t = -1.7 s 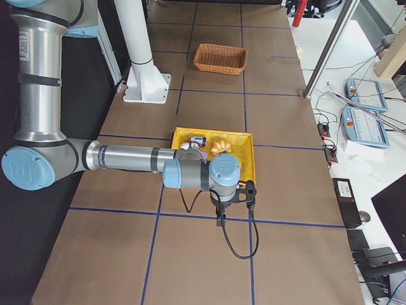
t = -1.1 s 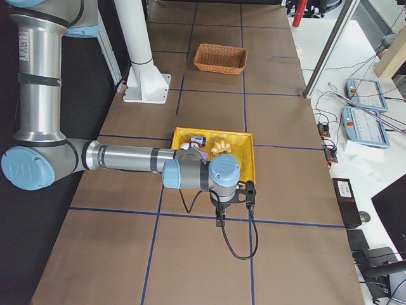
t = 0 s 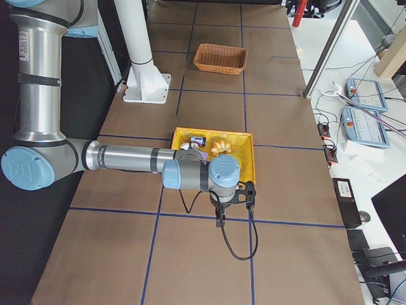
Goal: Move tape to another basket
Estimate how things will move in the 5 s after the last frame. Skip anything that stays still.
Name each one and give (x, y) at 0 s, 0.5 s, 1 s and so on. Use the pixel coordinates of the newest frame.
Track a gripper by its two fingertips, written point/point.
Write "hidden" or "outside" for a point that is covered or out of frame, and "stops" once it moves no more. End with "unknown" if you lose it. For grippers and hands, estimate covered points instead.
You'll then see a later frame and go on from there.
robot's right gripper: (220, 198)/(220, 221) (225, 193)/(224, 216) (235, 176)/(236, 198) (241, 151)/(243, 169) (237, 150)/(238, 167) (234, 158)/(236, 175) (231, 161)/(233, 177) (230, 163)/(232, 179) (230, 165)/(232, 178) (230, 169)/(231, 176) (231, 170)/(232, 173)

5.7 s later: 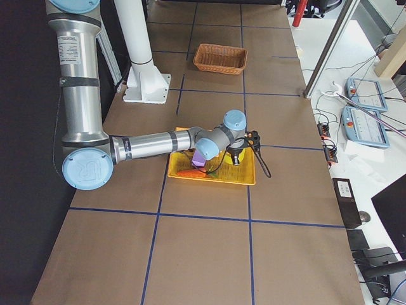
yellow tape roll: (233, 155) (239, 136) (235, 116) (229, 96) (224, 76) (215, 62) (207, 54) (199, 47) (191, 41) (188, 39) (186, 39)
robot's left gripper: outside outside outside (229, 5)/(231, 6) (226, 19)/(230, 19) (221, 25)/(225, 21) (213, 30)/(219, 21) (204, 29)/(210, 19) (198, 30)/(205, 17) (191, 34)/(198, 21) (189, 34)/(197, 21)
robot's right gripper: (234, 159)/(234, 162) (238, 142)/(238, 146) (235, 111)/(234, 114) (229, 94)/(227, 97) (222, 82)/(220, 85) (213, 69)/(212, 72) (203, 59)/(202, 62) (192, 52)/(191, 55) (188, 47)/(188, 50) stops

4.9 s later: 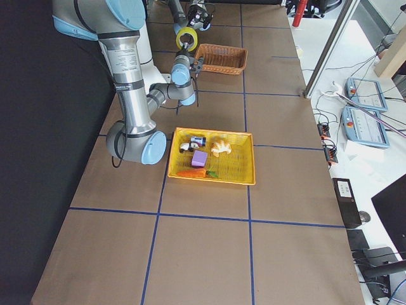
yellow tape roll: (187, 39) (185, 39) (184, 40) (184, 40) (184, 39) (183, 38) (190, 35) (197, 31) (203, 31) (208, 36) (213, 41)
robot's left gripper: (189, 35)/(197, 21) (191, 34)/(199, 20) (188, 36)/(196, 23) (185, 37)/(194, 24) (187, 36)/(191, 29) (188, 34)/(190, 31) (188, 33)/(190, 30) (197, 28)/(199, 25) (210, 26)/(212, 23) (220, 33)/(221, 31) (219, 42)/(220, 41)
robot's right gripper: (186, 46)/(185, 49) (183, 46)/(183, 50) (183, 47)/(182, 50) (183, 47)/(182, 50) (183, 47)/(182, 50) (184, 45)/(182, 52) (186, 41)/(182, 57) (186, 43)/(182, 58) (200, 48)/(196, 64) (224, 69)/(221, 86) (236, 91)/(235, 107)

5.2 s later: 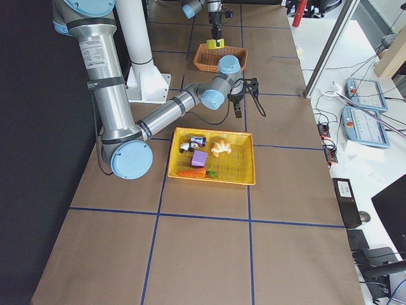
yellow tape roll: (215, 44) (215, 51) (219, 57) (221, 57) stops
robot's left gripper: (218, 46)/(219, 46) (216, 57)/(216, 58) (220, 61)/(220, 63) (223, 60)/(223, 62) (225, 53)/(224, 59) (228, 35)/(226, 43) (232, 20)/(230, 27) (232, 5)/(230, 11) (232, 1)/(230, 5) stops
robot's right gripper: (238, 101)/(240, 117) (240, 119)/(245, 133) (238, 132)/(244, 148) (236, 136)/(242, 153) (233, 140)/(239, 157) (229, 157)/(236, 175) (217, 177)/(221, 198) (207, 186)/(209, 208) (206, 188)/(204, 210) (216, 184)/(214, 207) (225, 186)/(224, 209)

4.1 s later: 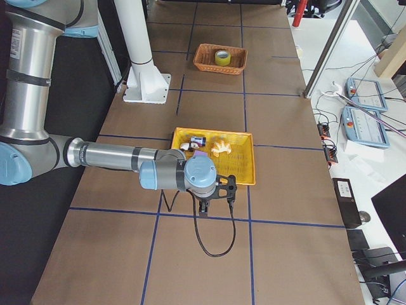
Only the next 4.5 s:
robot's left gripper: (232, 1)/(230, 5) (232, 0)/(230, 5) outside/(231, 2) outside stops
robot's right gripper: (207, 187)/(205, 210) (219, 184)/(217, 207) (226, 186)/(225, 209) (226, 185)/(225, 208) (226, 185)/(225, 208) (225, 186)/(224, 209) (223, 190)/(222, 213) stops

